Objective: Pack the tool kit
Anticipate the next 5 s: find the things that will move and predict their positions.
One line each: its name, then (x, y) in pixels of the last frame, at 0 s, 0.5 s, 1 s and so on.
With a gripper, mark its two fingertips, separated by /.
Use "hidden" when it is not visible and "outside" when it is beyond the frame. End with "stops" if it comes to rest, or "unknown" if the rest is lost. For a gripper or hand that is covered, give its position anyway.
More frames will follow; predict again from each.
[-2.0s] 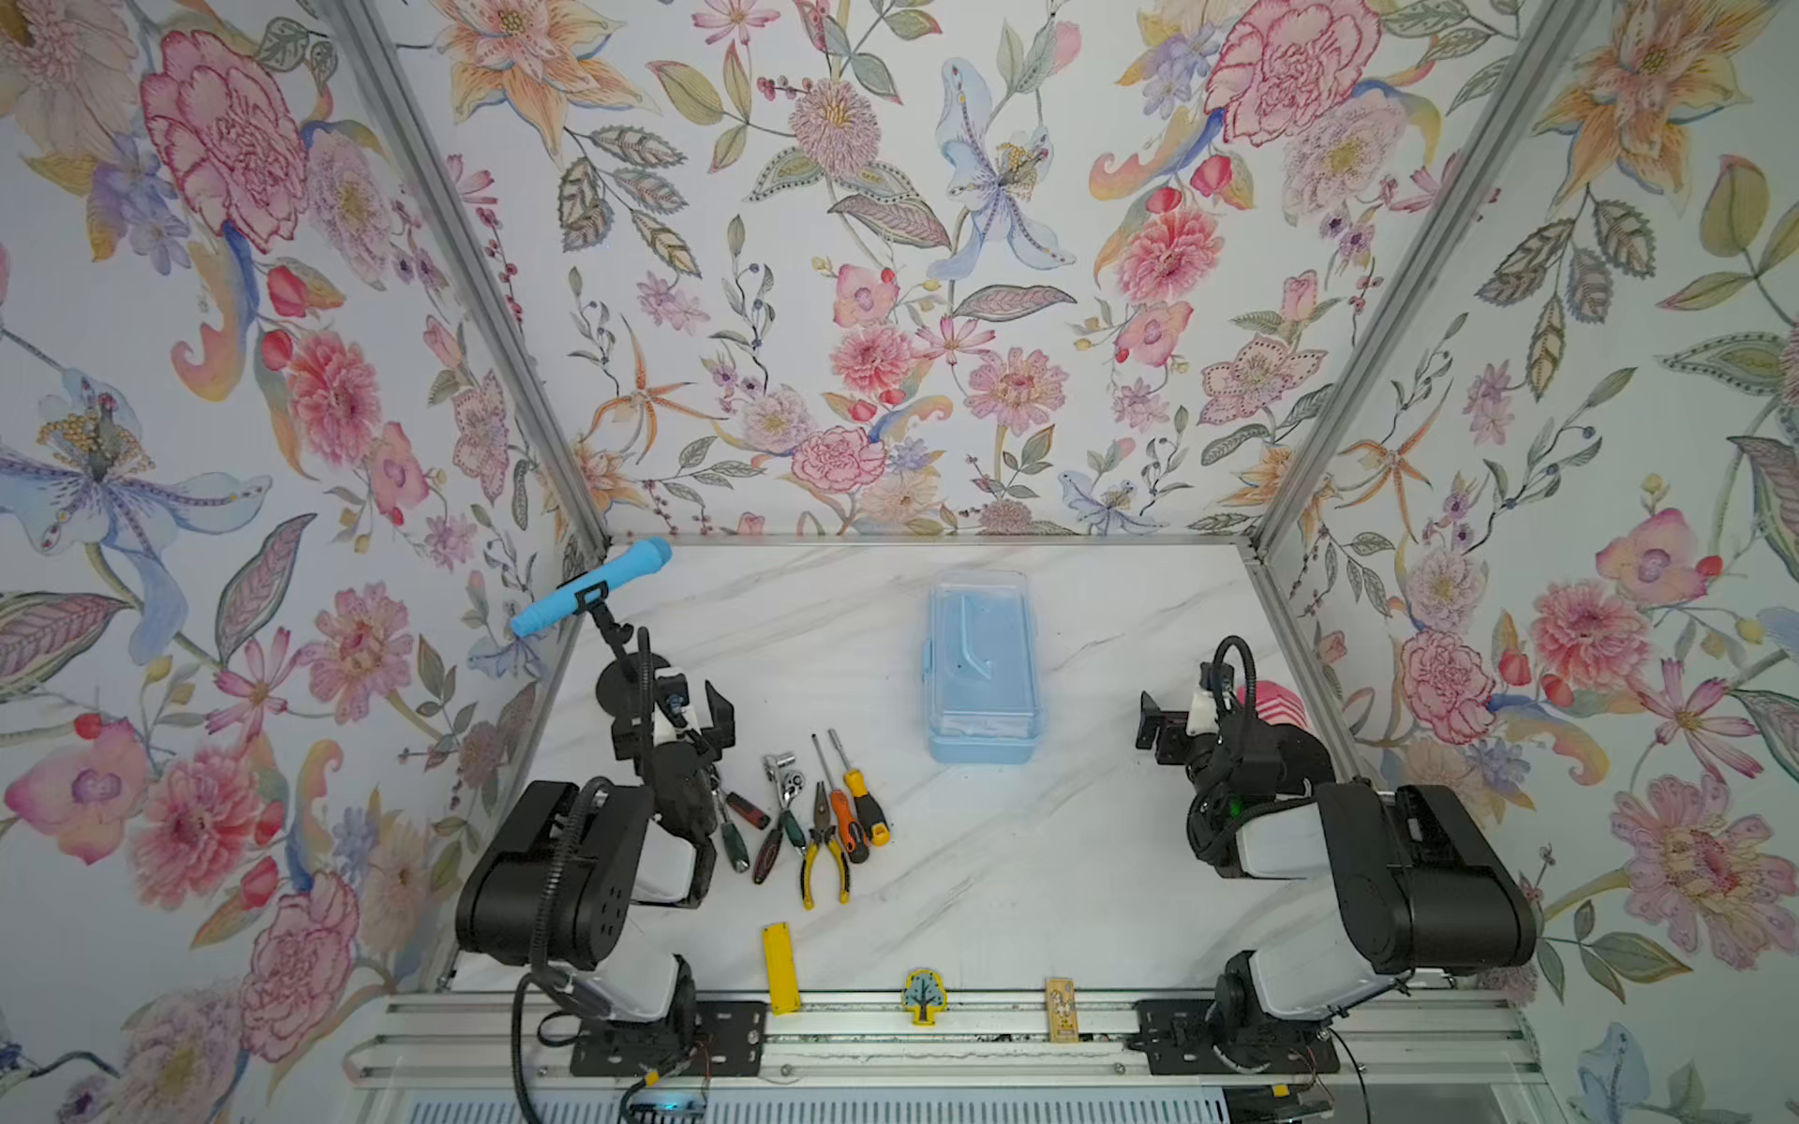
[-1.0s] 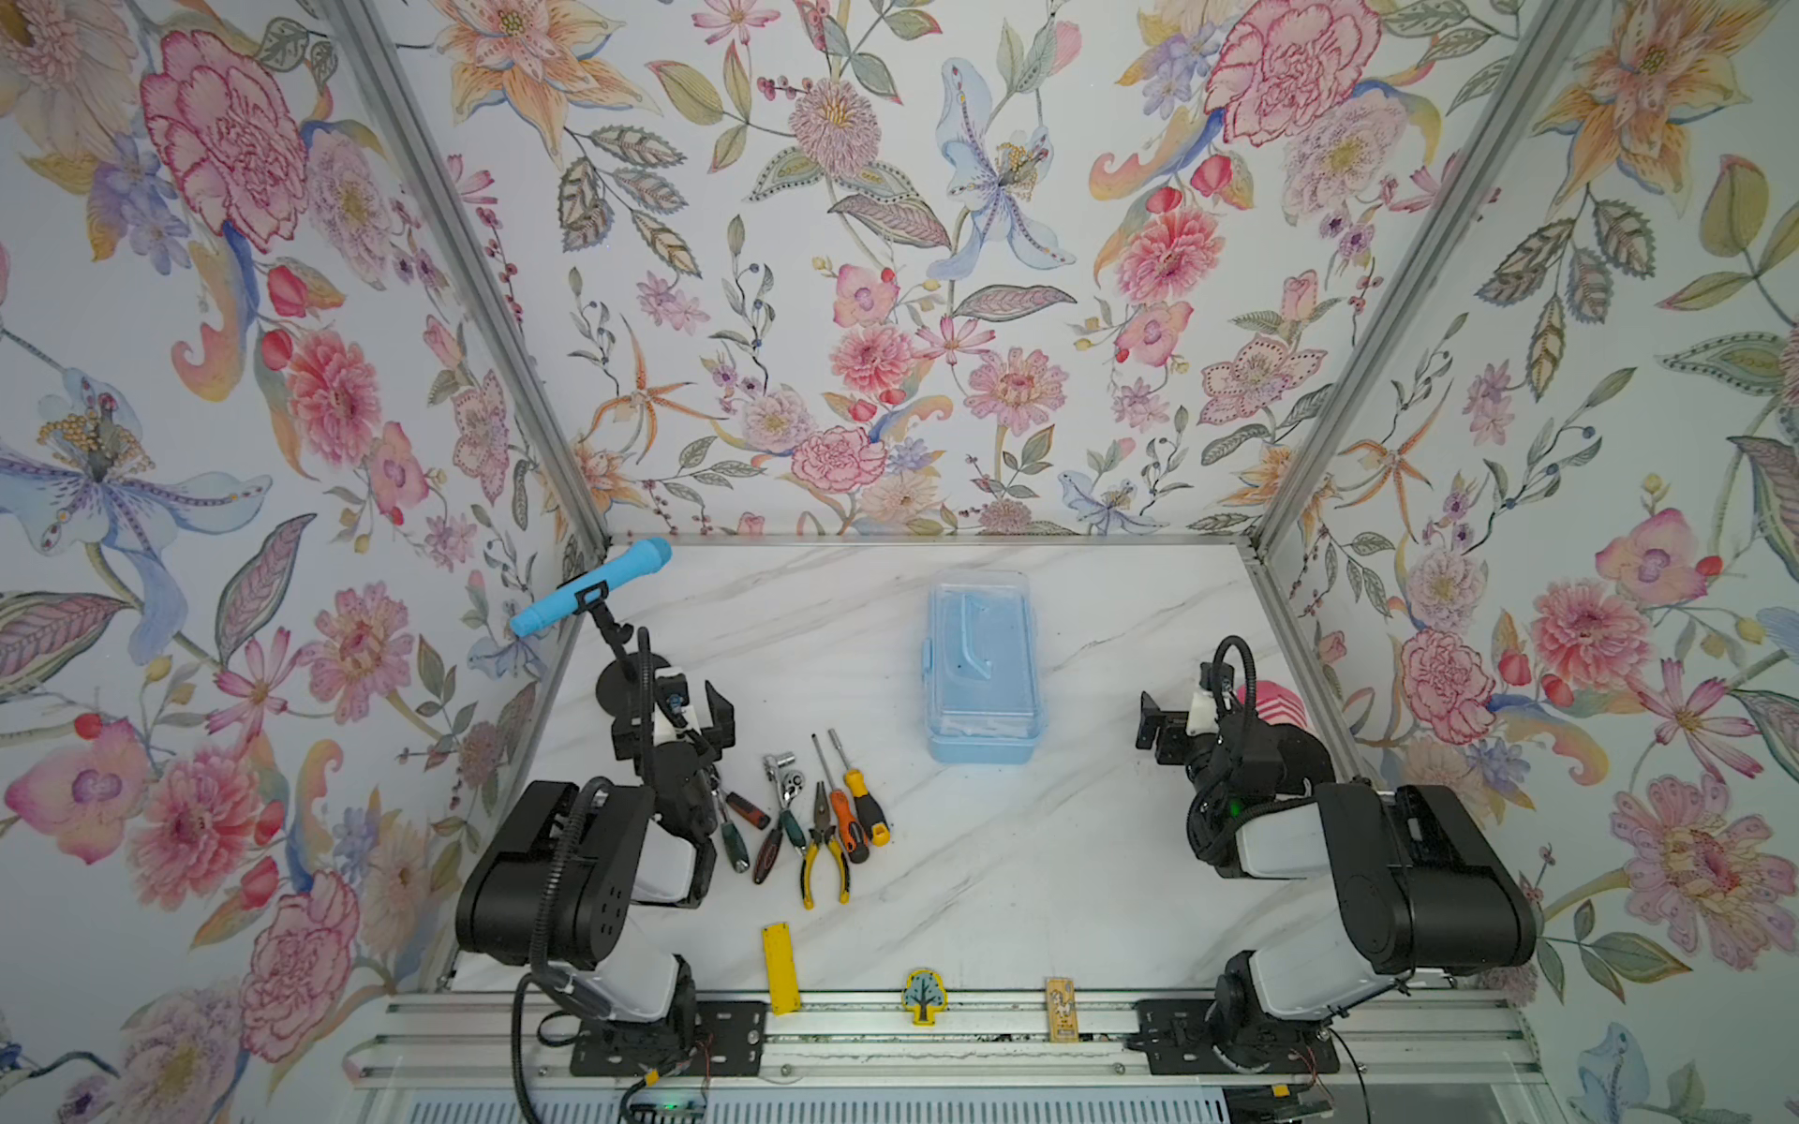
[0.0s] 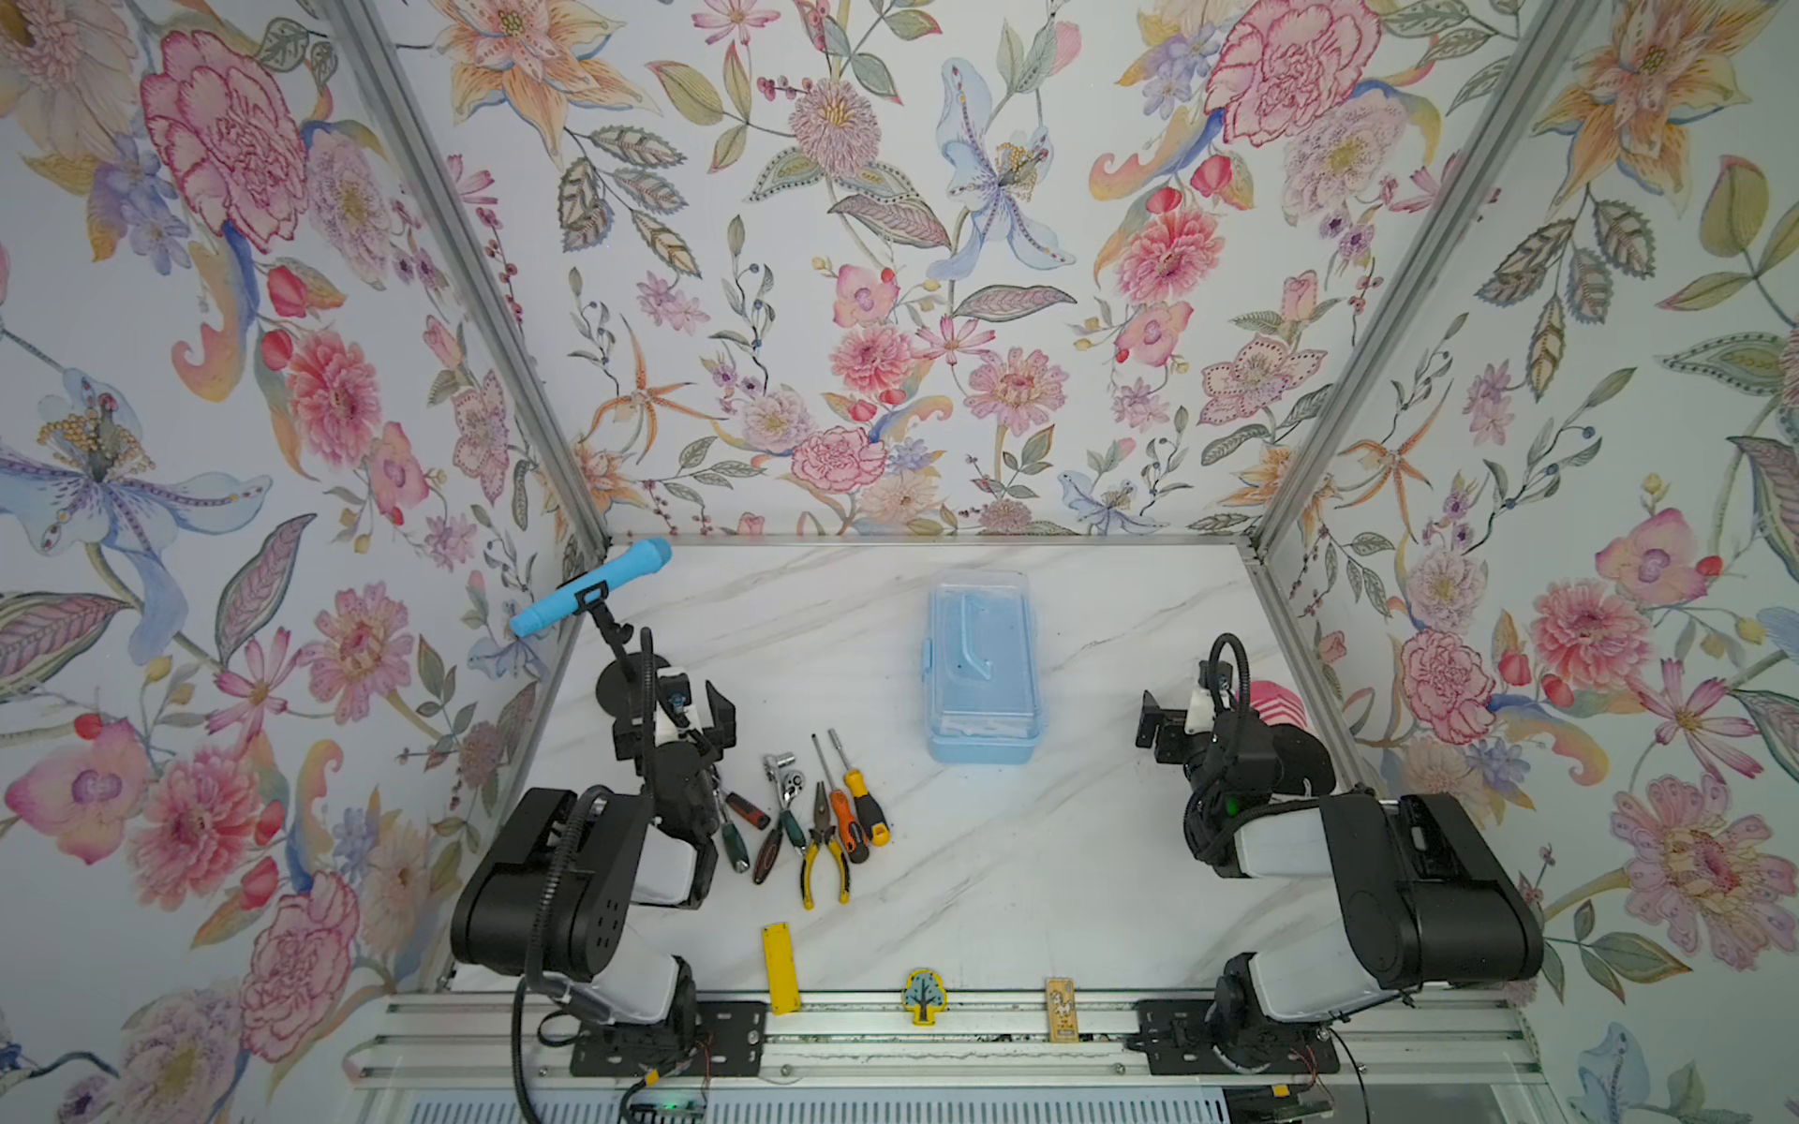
blue toolbox with clear lid: (981, 669) (981, 669) (981, 669) (981, 669) (981, 669) (969, 669) (957, 676) (983, 688) (995, 702) stops
robot's left gripper: (633, 696)/(707, 685) (674, 603)/(749, 589) (799, 650)/(849, 649) (847, 670)/(893, 672) (850, 667)/(895, 668) (847, 666)/(894, 667) (846, 669)/(895, 671) (857, 666)/(903, 667) (902, 668)/(928, 660) (924, 696)/(946, 685) (937, 697)/(953, 685)
robot's right gripper: (1147, 694)/(1218, 697) (1120, 578)/(1189, 592) (998, 661)/(1033, 666) (981, 616)/(1003, 631) (947, 608)/(965, 624) (934, 608)/(945, 622) (935, 624)/(940, 629) (983, 632)/(984, 639) (1015, 643)/(1013, 650) stops

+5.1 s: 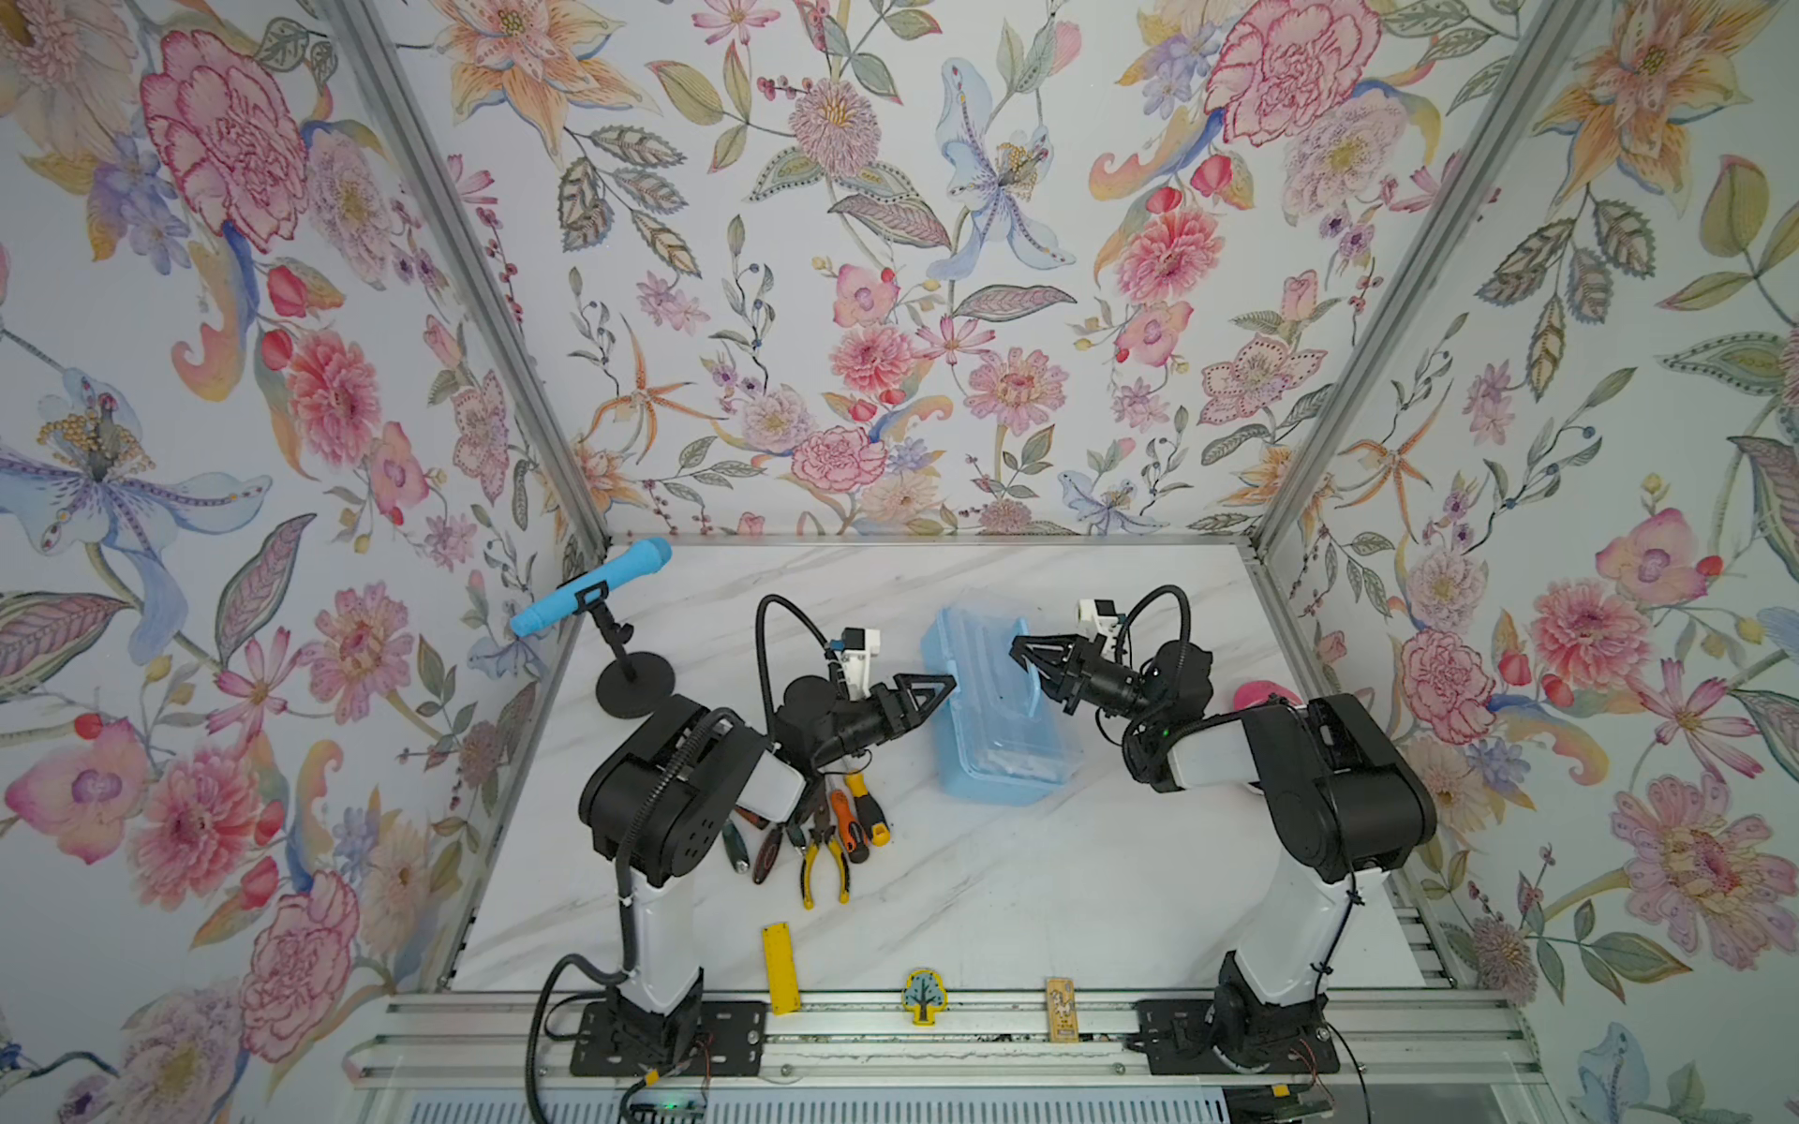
robot's left gripper: (938, 694)/(954, 682) (939, 690)/(946, 671) (942, 666)/(942, 649) (916, 663)/(917, 647) (913, 663)/(917, 651) (918, 688)/(924, 675) (932, 724)/(941, 707) (936, 711)/(944, 694) (935, 686)/(941, 669) (953, 662)/(955, 648) (913, 671)/(919, 658)
robot's right gripper: (1013, 645)/(1011, 652) (1011, 641)/(1010, 648) (1012, 648)/(1012, 655) (1010, 681)/(1011, 684) (1037, 650)/(1038, 652) (1043, 658)/(1045, 660) (1036, 661)/(1038, 663) (1029, 660)/(1031, 662) (1032, 654)/(1035, 656) (1027, 672)/(1029, 674) (1037, 648)/(1041, 649)

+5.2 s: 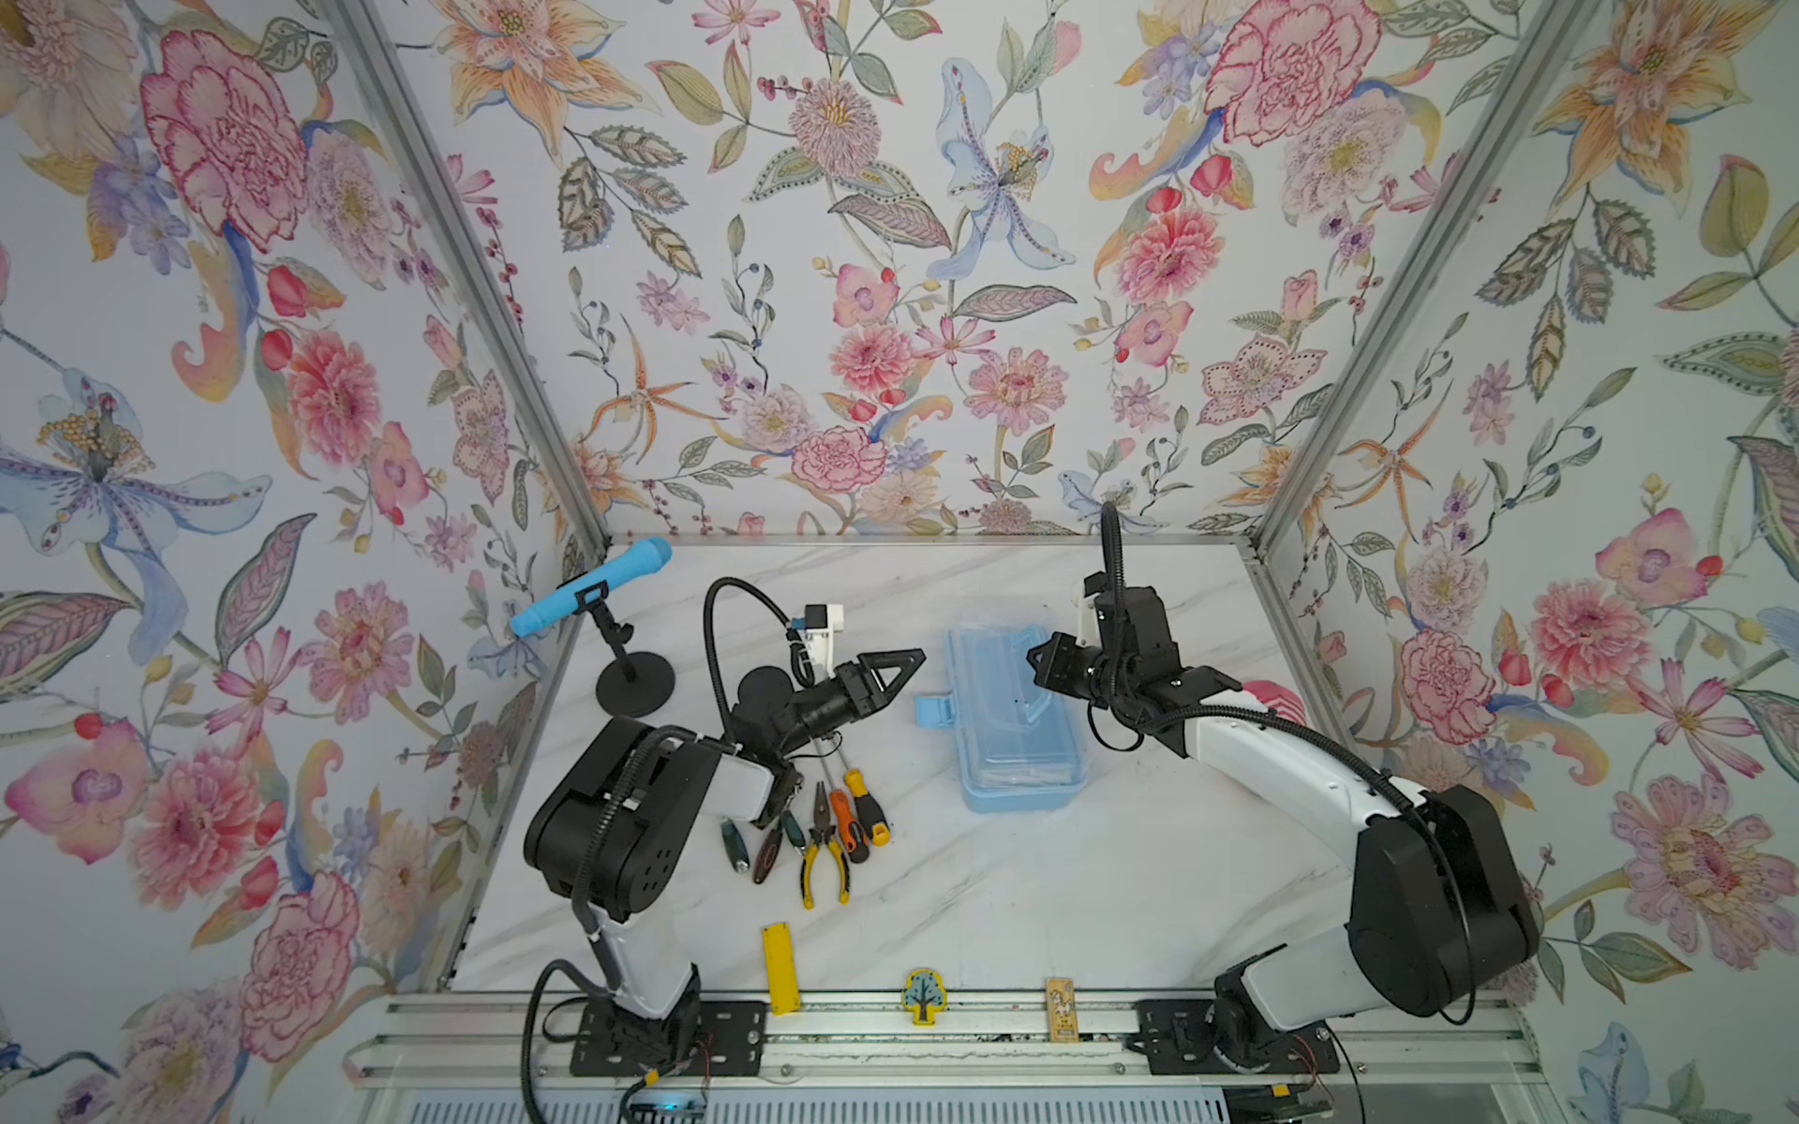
blue toolbox with clear lid: (1012, 714) (1000, 704) (988, 695) (975, 686) (982, 686) (991, 686) (1004, 689) (1015, 695) stops
robot's left gripper: (912, 664)/(923, 656) (931, 645)/(948, 639) (923, 659)/(948, 653) (911, 679)/(941, 673) (904, 676)/(934, 669) (901, 686)/(931, 678) (899, 687)/(929, 680) (902, 686)/(931, 678) (890, 671)/(924, 665) (790, 650)/(843, 644) (726, 731)/(764, 720)
robot's right gripper: (1031, 654)/(1034, 656) (1023, 648)/(1027, 649) (1045, 637)/(1046, 639) (1049, 632)/(1049, 634) (1065, 638)/(1065, 640) (1071, 642)/(1065, 658) (1092, 639)/(1087, 676) (1120, 621)/(1147, 656) (1132, 630)/(1166, 658) (1038, 651)/(1078, 653) (1002, 678)/(1025, 676)

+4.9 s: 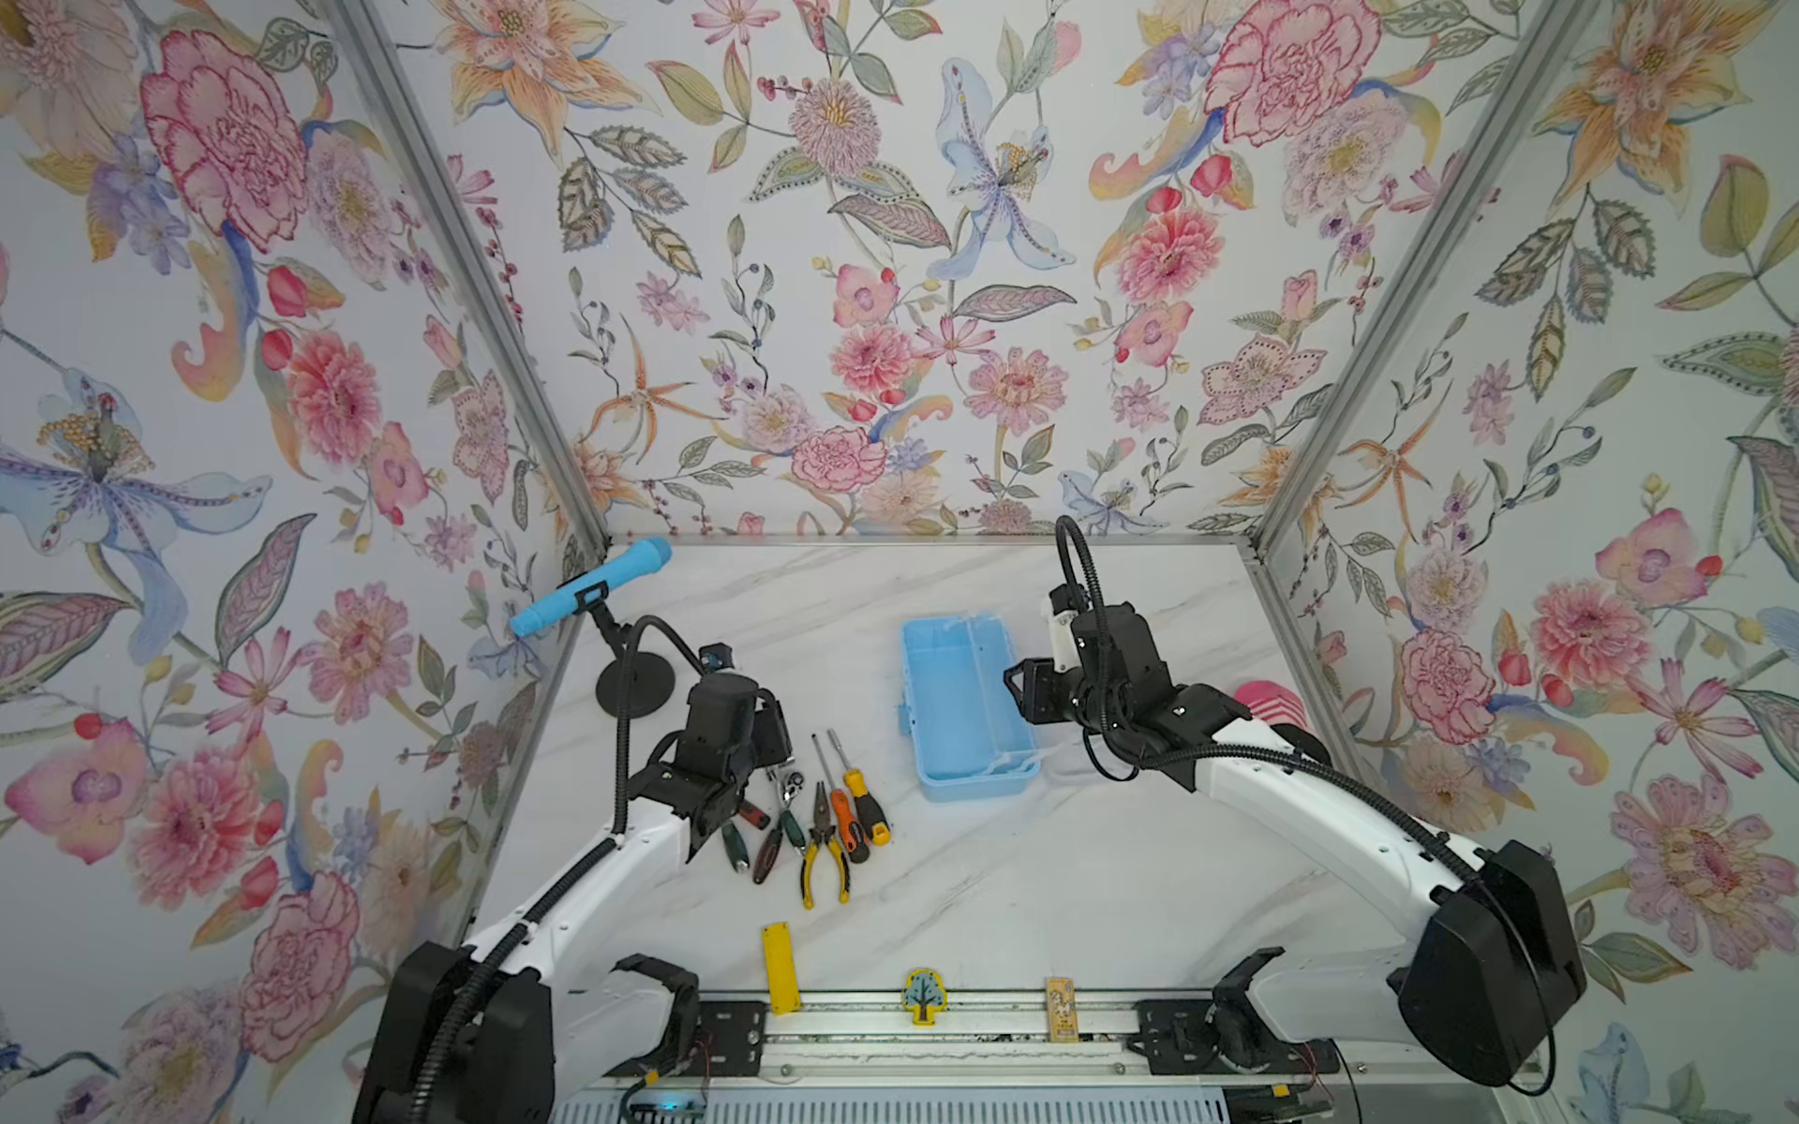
green-handled wrench: (725, 823) (727, 823) (728, 823) (728, 823) (728, 823) (728, 823) (728, 792) (881, 698) (928, 696) (951, 709) (951, 722)
robot's left gripper: (739, 721)/(779, 711) (707, 774)/(738, 763) (712, 796)/(735, 787) (713, 806)/(734, 798) (712, 814)/(733, 806) (718, 805)/(731, 800) (722, 787)/(730, 784) (884, 671)/(891, 669) (951, 682)/(957, 680) (950, 679)/(962, 675) (934, 661)/(955, 657)

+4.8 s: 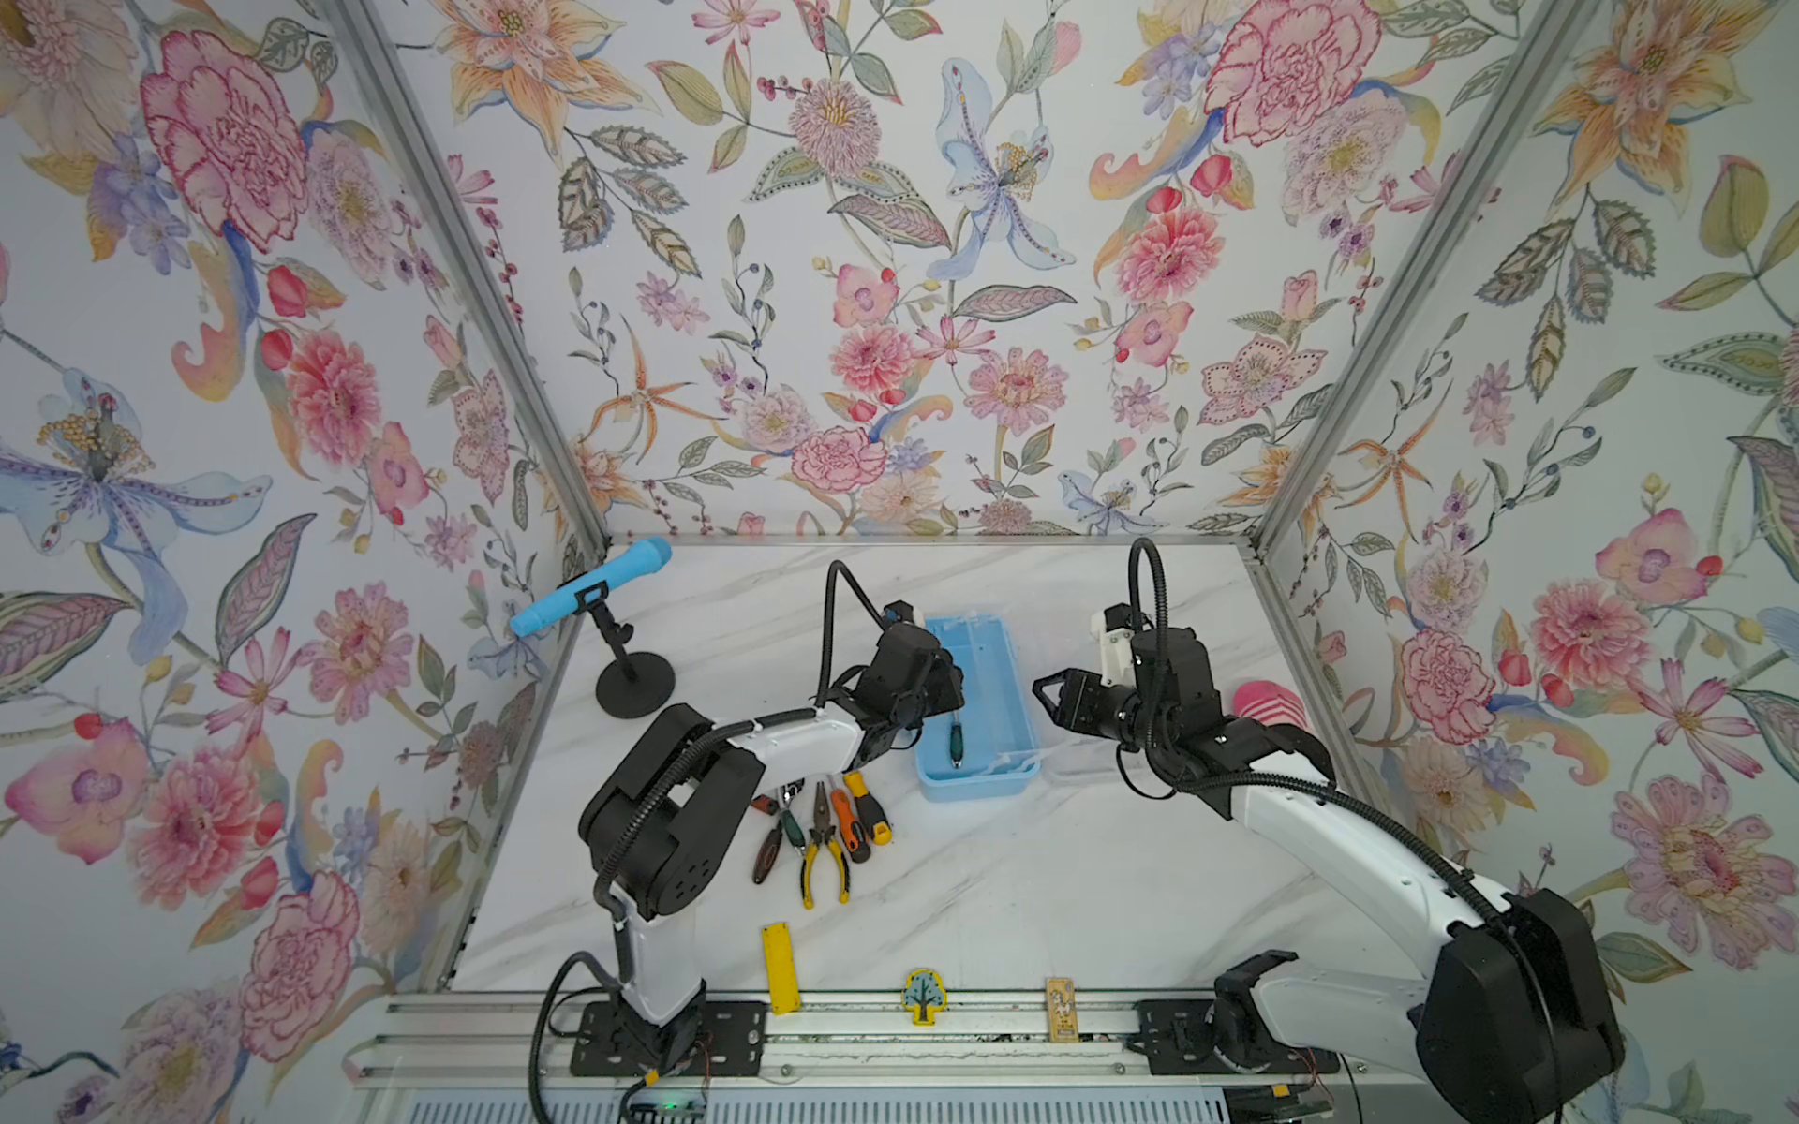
teal-handled ratchet: (784, 801) (784, 801) (784, 801) (784, 801) (785, 800) (787, 798) (781, 784) (885, 674) (932, 681) (943, 699) (953, 705)
robot's left gripper: (948, 677)/(962, 673) (885, 639)/(916, 635) (765, 734)/(798, 725) (754, 766)/(779, 758) (765, 769)/(780, 764) (764, 773)/(782, 769) (774, 760)/(783, 758) (886, 632)/(896, 630) (933, 660)/(942, 657) (943, 664)/(951, 661) (947, 666)/(960, 662)
robot's right gripper: (1035, 685)/(1059, 691) (995, 686)/(1020, 686) (959, 710)/(991, 706) (951, 713)/(980, 709) (954, 707)/(984, 704) (960, 698)/(988, 697) (963, 698)/(991, 698) (988, 670)/(1016, 672) (1010, 687)/(1037, 691) stops

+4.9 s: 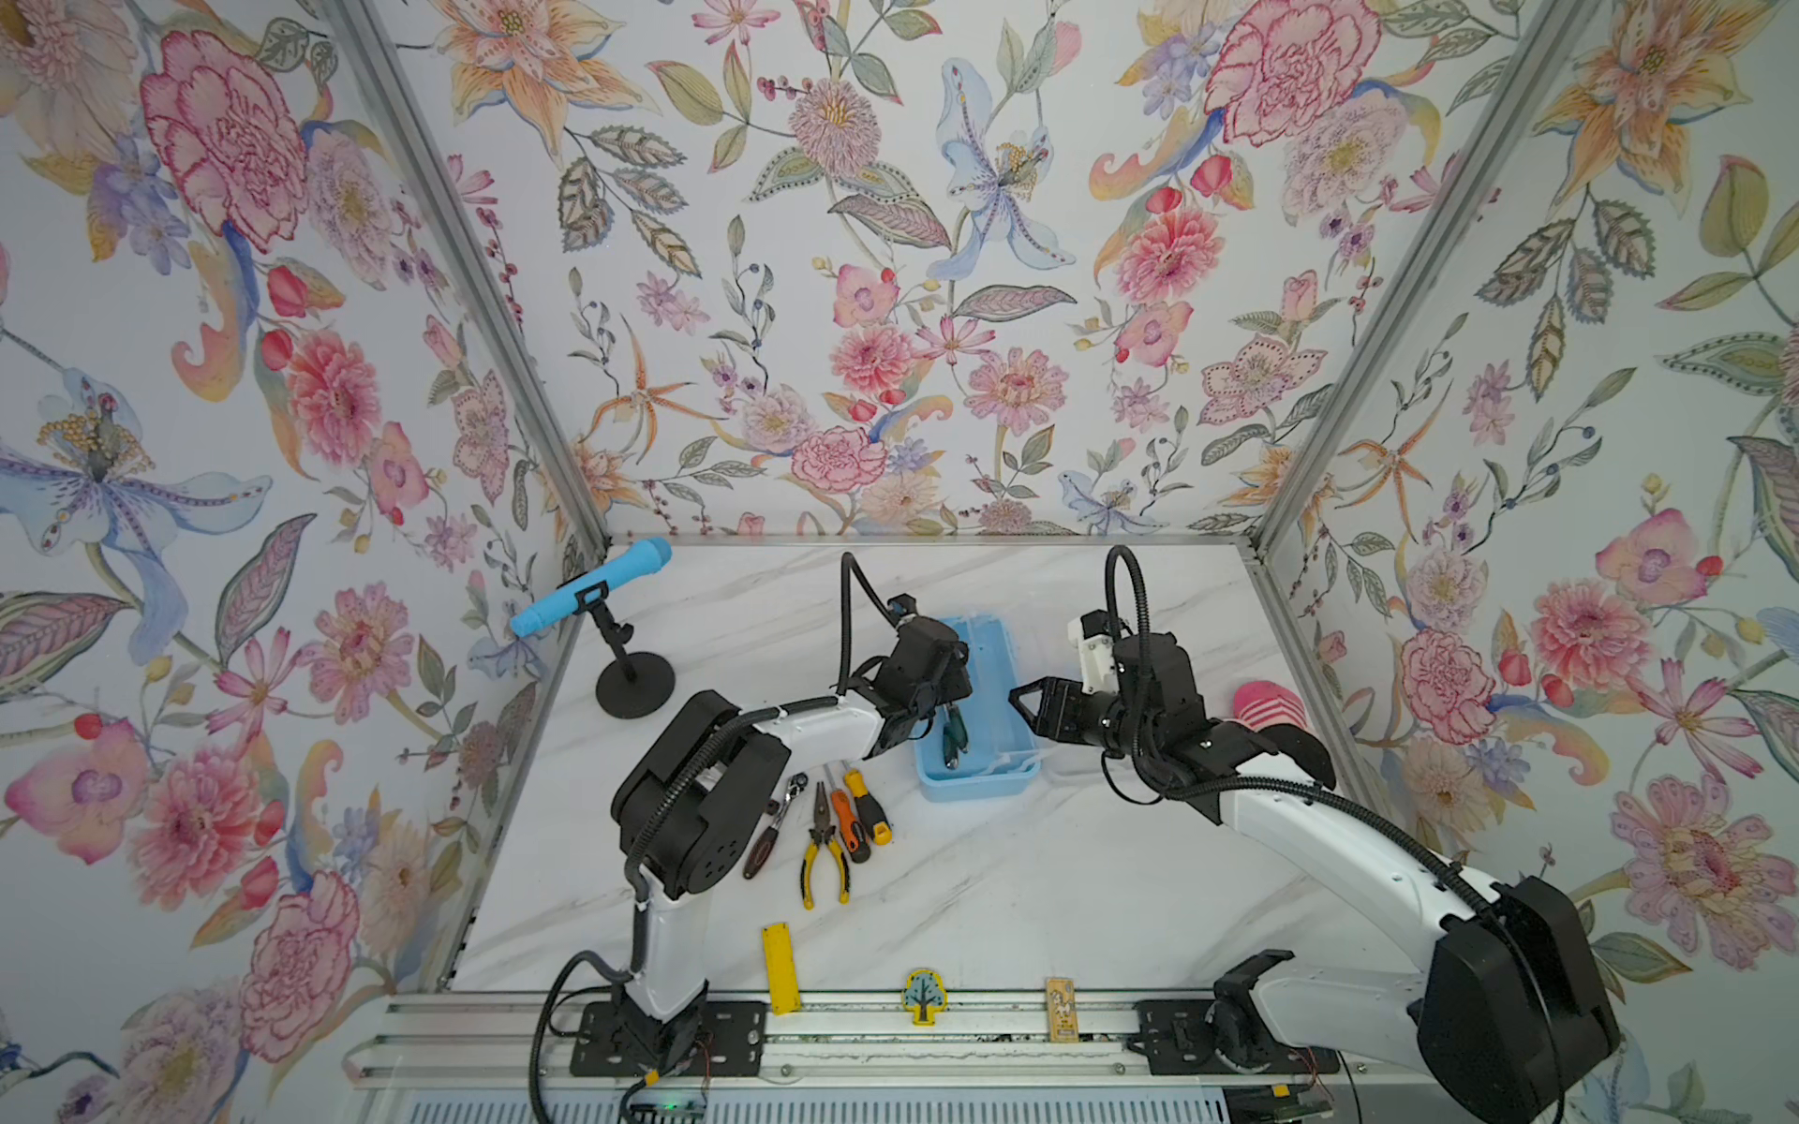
small red-handled tool: (742, 792) (742, 792) hidden (742, 792) (742, 792) (742, 792) (742, 792) (742, 788) (738, 789) (748, 776) (857, 722)
robot's left gripper: (947, 666)/(959, 662) (942, 659)/(962, 654) (876, 646)/(904, 641) (768, 724)/(800, 713) (711, 782)/(746, 761) (702, 786)/(734, 763) (718, 775)/(739, 760) (727, 763)/(744, 755) (729, 763)/(736, 761) (739, 759)/(746, 756) (862, 648)/(869, 647)
robot's right gripper: (1011, 695)/(1040, 699) (1004, 695)/(1034, 699) (966, 698)/(999, 695) (936, 722)/(971, 715) (928, 725)/(963, 717) (934, 714)/(966, 711) (935, 720)/(967, 718) (943, 712)/(974, 712) (942, 713)/(972, 714) (943, 713)/(973, 714) (972, 679)/(1002, 682)

